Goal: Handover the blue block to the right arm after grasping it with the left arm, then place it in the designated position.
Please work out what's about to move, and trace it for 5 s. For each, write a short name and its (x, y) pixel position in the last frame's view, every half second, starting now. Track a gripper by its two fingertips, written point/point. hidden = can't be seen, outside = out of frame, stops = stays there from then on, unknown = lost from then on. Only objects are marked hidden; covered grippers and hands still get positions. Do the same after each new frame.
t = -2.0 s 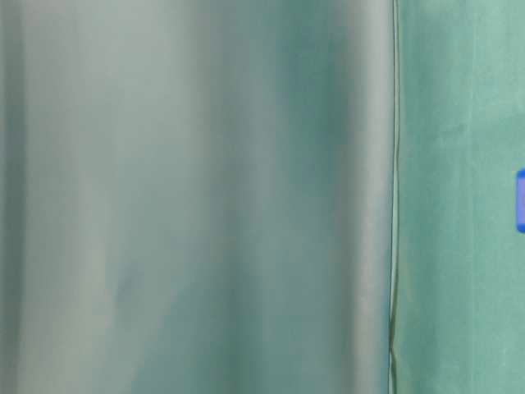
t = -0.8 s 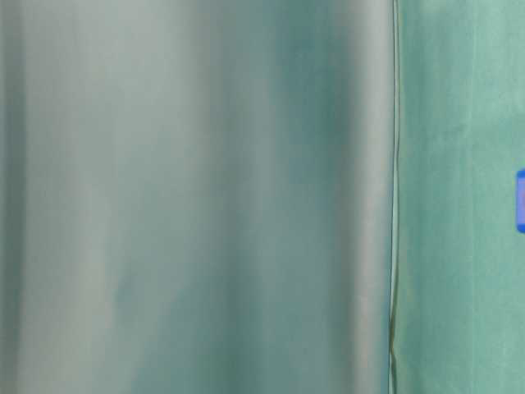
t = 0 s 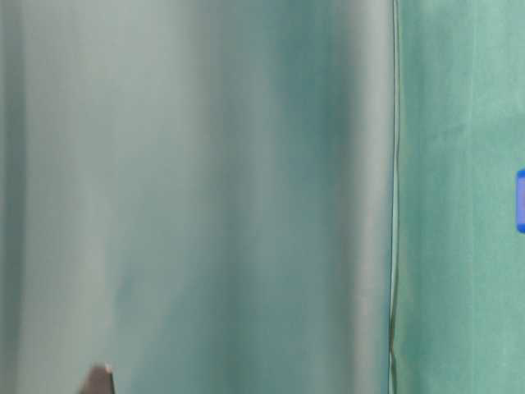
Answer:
left gripper: (62, 392)/(102, 367) (61, 254)/(97, 244) (86, 227)/(118, 223) (165, 204)/(186, 210) (179, 202)/(194, 208) (179, 202)/(194, 208) (179, 202)/(195, 208) (199, 201)/(206, 205) (346, 200)/(329, 202) (492, 198)/(452, 199) (523, 200)/(515, 196)

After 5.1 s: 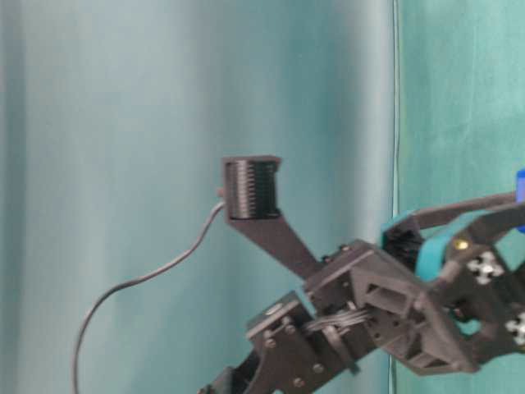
blue block: (522, 201) (522, 201) (523, 201) (473, 203) (368, 206) (212, 205) (197, 211) stops
left gripper: (523, 201)/(523, 195) (523, 206)/(523, 199) (523, 205)/(523, 199) (480, 203)/(472, 201) (383, 200)/(365, 203) (220, 199)/(211, 206) (202, 204)/(195, 212) stops

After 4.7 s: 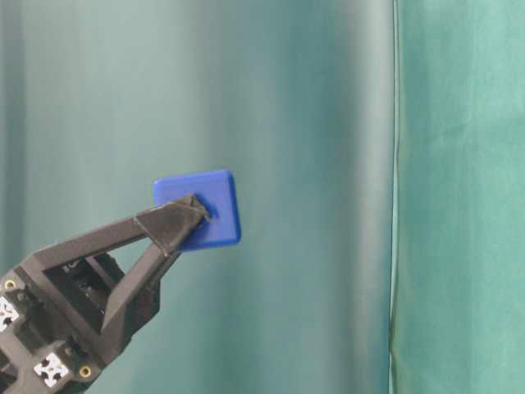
blue block: (198, 211) (196, 211) (174, 218) (110, 236) (93, 242) stops
left gripper: (202, 204)/(195, 212) (200, 204)/(194, 212) (176, 211)/(177, 218) (101, 231)/(120, 233) (82, 237)/(106, 238) stops

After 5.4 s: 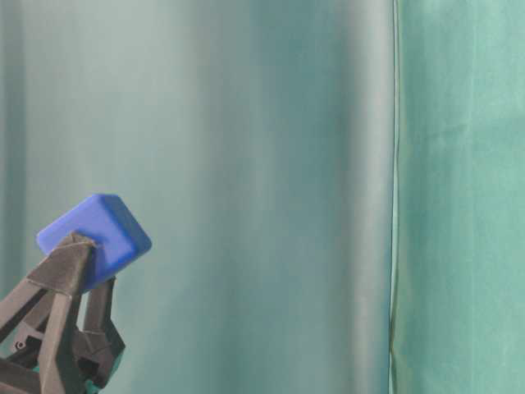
blue block: (94, 242) (95, 242) (95, 242) (94, 244) (93, 245) (92, 245) (91, 246) (87, 228) (86, 185) (92, 163) (101, 154)
left gripper: (83, 236)/(107, 237) (83, 236)/(107, 237) (84, 237)/(107, 237) (84, 237)/(107, 238) (84, 238)/(107, 238) (84, 239)/(108, 238) (87, 243)/(113, 239) (83, 262)/(115, 251) (68, 293)/(104, 276) stops
right gripper: outside outside (129, 197)/(29, 223) (133, 222)/(37, 245) (137, 246)/(46, 266) (140, 260)/(51, 278) (137, 261)/(49, 279) (134, 243)/(47, 262) (133, 199)/(49, 221) (118, 179)/(56, 190) (102, 173)/(67, 170)

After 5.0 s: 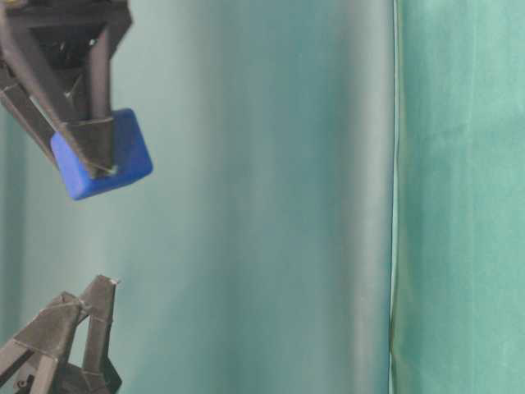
blue block: (102, 154) (85, 149) (82, 148) (83, 148) (84, 147) (86, 147) (135, 126) (177, 109) (213, 122) (352, 175) (478, 214)
right gripper: (103, 173)/(67, 171) (74, 172)/(60, 163) (68, 172)/(59, 161) (69, 171)/(60, 161) (71, 171)/(61, 160) (73, 171)/(63, 160) (127, 151)/(117, 142) (175, 135)/(163, 128) (215, 149)/(200, 141) (368, 204)/(342, 191) (501, 242)/(473, 227)

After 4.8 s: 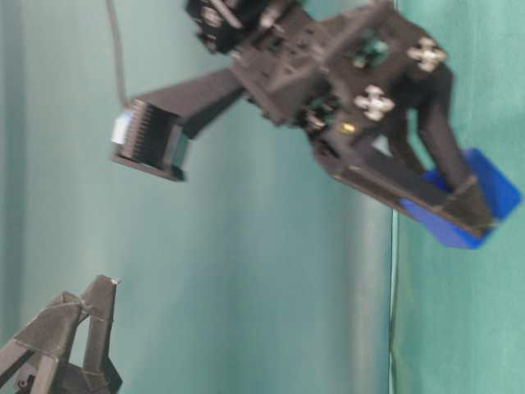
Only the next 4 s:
blue block: (461, 199) (502, 235) (514, 237) (514, 237) (514, 237) hidden hidden hidden hidden
right gripper: (485, 231)/(450, 217) (523, 259)/(506, 243) (523, 268)/(523, 252) (523, 268)/(523, 252) (523, 268)/(523, 252) (520, 275)/(508, 258) (508, 267)/(464, 258) (275, 226)/(267, 222) (123, 175)/(142, 171)

